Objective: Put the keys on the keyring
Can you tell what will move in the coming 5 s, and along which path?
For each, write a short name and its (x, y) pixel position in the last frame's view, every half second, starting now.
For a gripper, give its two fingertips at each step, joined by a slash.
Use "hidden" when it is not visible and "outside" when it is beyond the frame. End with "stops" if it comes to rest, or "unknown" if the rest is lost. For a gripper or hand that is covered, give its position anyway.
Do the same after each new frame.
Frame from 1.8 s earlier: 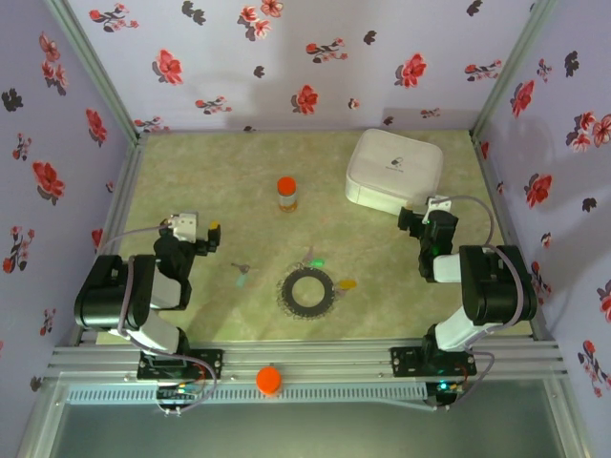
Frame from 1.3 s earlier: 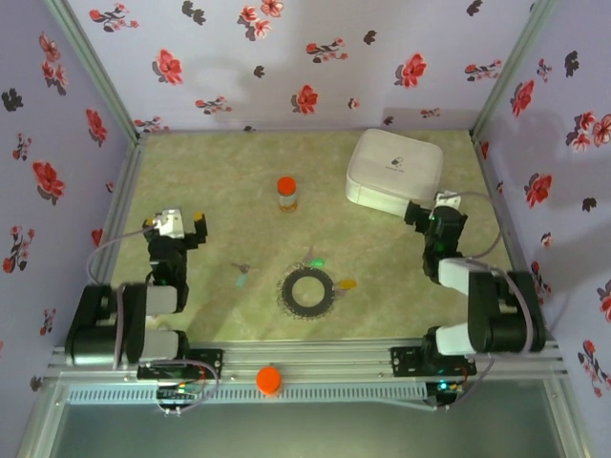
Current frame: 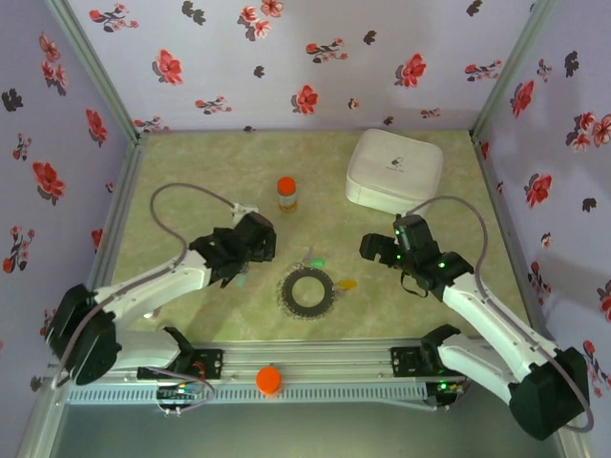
robot's left gripper: (229, 235)/(265, 238) (228, 264)/(256, 264) (272, 281)/(289, 278) (278, 301)/(289, 302) (282, 307)/(292, 312) (287, 307)/(294, 311) (292, 305)/(299, 310) (288, 300)/(297, 307) (293, 306)/(300, 311) (295, 309)/(297, 311) (297, 287)/(298, 288)
robot's right gripper: (368, 244)/(399, 252) (365, 248)/(397, 254) (369, 246)/(402, 252) (374, 249)/(408, 254) (375, 251)/(409, 255) stops

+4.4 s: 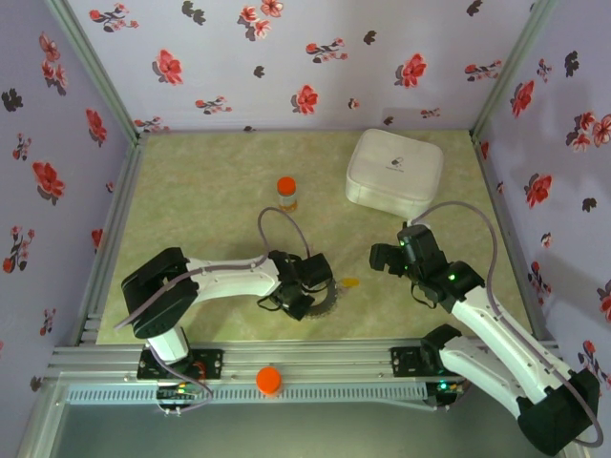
metal keyring disc with tagged keys: (310, 291) (310, 284) (302, 269) (304, 267) (316, 290) (328, 298) (323, 281) (327, 291) (327, 294) (322, 278) (317, 275)
robot's left gripper: (294, 308)/(298, 311) (294, 298)/(295, 299) (296, 262)/(297, 262) (304, 254)/(304, 255) (320, 261)/(320, 262) (327, 268)/(327, 269) (331, 271)/(331, 271) (331, 272)/(331, 273) (321, 250)/(326, 281) (297, 245)/(303, 269) (307, 255)/(309, 270)
robot's right gripper: (379, 252)/(413, 257) (379, 252)/(413, 257) (370, 243)/(399, 244) (345, 243)/(358, 234) (329, 264)/(338, 245) (332, 273)/(337, 257) (330, 278)/(333, 266) (330, 277)/(332, 268) (329, 275)/(329, 275) (327, 263)/(327, 262) (324, 264)/(324, 263)

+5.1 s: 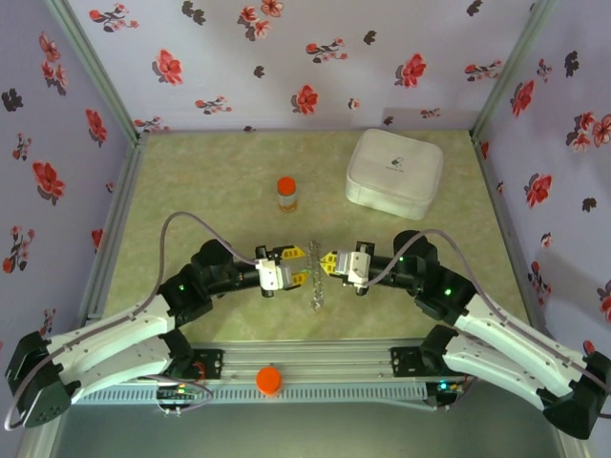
metal keyring disc with tagged keys: (316, 275) (314, 279) (312, 283) (309, 284) (312, 286) (320, 291) (319, 289) (319, 289) (320, 291) stops
robot's left gripper: (306, 256)/(309, 272) (309, 259)/(311, 274) (311, 265)/(312, 273) (311, 268)/(311, 269) (313, 274)/(313, 275) (317, 277)/(317, 278) (318, 278)/(318, 279) (319, 279)/(319, 280) (314, 268)/(315, 280) (305, 269)/(307, 282) (308, 276)/(310, 287)
robot's right gripper: (322, 263)/(323, 262) (318, 267)/(318, 266) (314, 269)/(314, 268) (313, 269)/(313, 268) (325, 274)/(326, 264) (325, 284)/(325, 274) (322, 282)/(322, 274) (323, 280)/(323, 277) stops

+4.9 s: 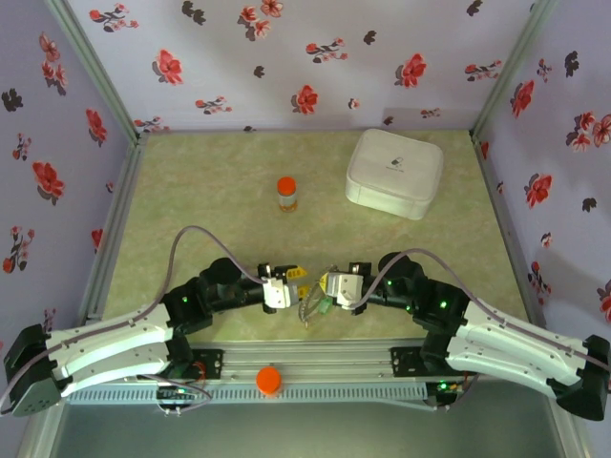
metal keyring disc with tagged keys: (318, 295) (317, 293) (316, 296) (316, 293) (315, 288) (312, 277) (312, 272) (317, 278) (321, 283) (318, 283) (315, 273)
robot's left gripper: (308, 275)/(309, 286) (309, 277)/(310, 289) (299, 272)/(301, 284) (305, 284)/(306, 300) (291, 263)/(297, 281) (276, 256)/(286, 272) (286, 261)/(292, 277) (311, 271)/(314, 284) (318, 272)/(320, 282) stops
robot's right gripper: (321, 282)/(322, 281) (320, 283)/(320, 282) (320, 284)/(320, 283) (320, 283)/(320, 282) (323, 262)/(324, 261) (310, 253)/(310, 252) (316, 256)/(316, 255) (319, 267)/(319, 266) (322, 269)/(322, 268) (322, 267)/(322, 266) (319, 264)/(319, 263)

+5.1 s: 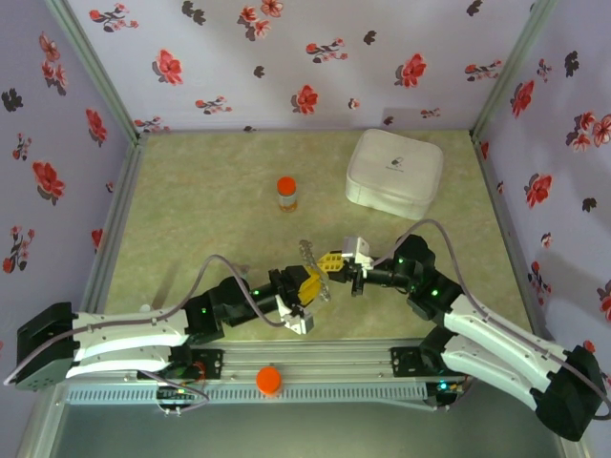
metal keyring disc with tagged keys: (315, 271) (319, 280) (314, 276) (308, 273) (313, 285) (320, 296) (329, 307) (337, 318) stops
robot's left gripper: (320, 275)/(321, 284) (319, 278)/(318, 285) (319, 282)/(317, 287) (316, 286)/(315, 288) (316, 284)/(315, 285) (310, 285)/(310, 286) (307, 279)/(307, 279) (297, 255)/(301, 259) stops
robot's right gripper: (319, 264)/(319, 263) (319, 264)/(319, 264) (315, 270)/(316, 270) (314, 273)/(315, 272) (316, 271)/(316, 270) (326, 263)/(332, 249) (337, 259)/(343, 252) (344, 311)/(355, 309) (340, 350)/(350, 349) (341, 347)/(350, 347) (343, 346)/(347, 345)

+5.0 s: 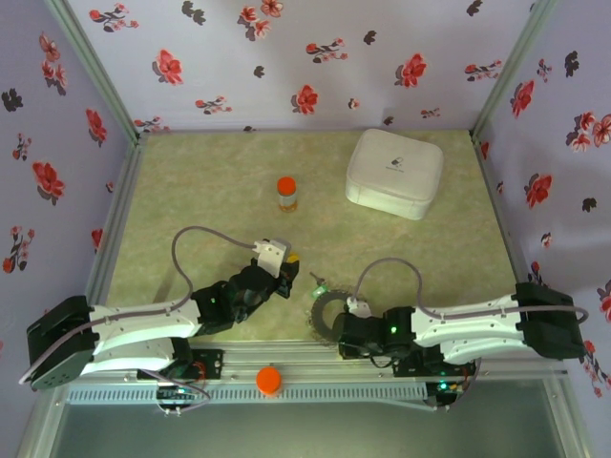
metal keyring disc with tagged keys: (338, 317) (338, 305) (338, 294) (337, 293) (336, 292) (335, 291) (334, 288) stops
robot's left gripper: (293, 254)/(297, 256) (292, 253)/(296, 255) (292, 254)/(296, 256) (291, 254)/(295, 255) (291, 253)/(294, 254) (290, 252)/(293, 254) (278, 244)/(281, 246) stops
robot's right gripper: (343, 346)/(348, 346) (344, 330)/(344, 330) (347, 321)/(347, 321) (344, 320)/(348, 320) (343, 318)/(346, 318) (342, 316)/(342, 316) (342, 304)/(342, 304) (341, 305)/(342, 305) (335, 307)/(338, 305) stops

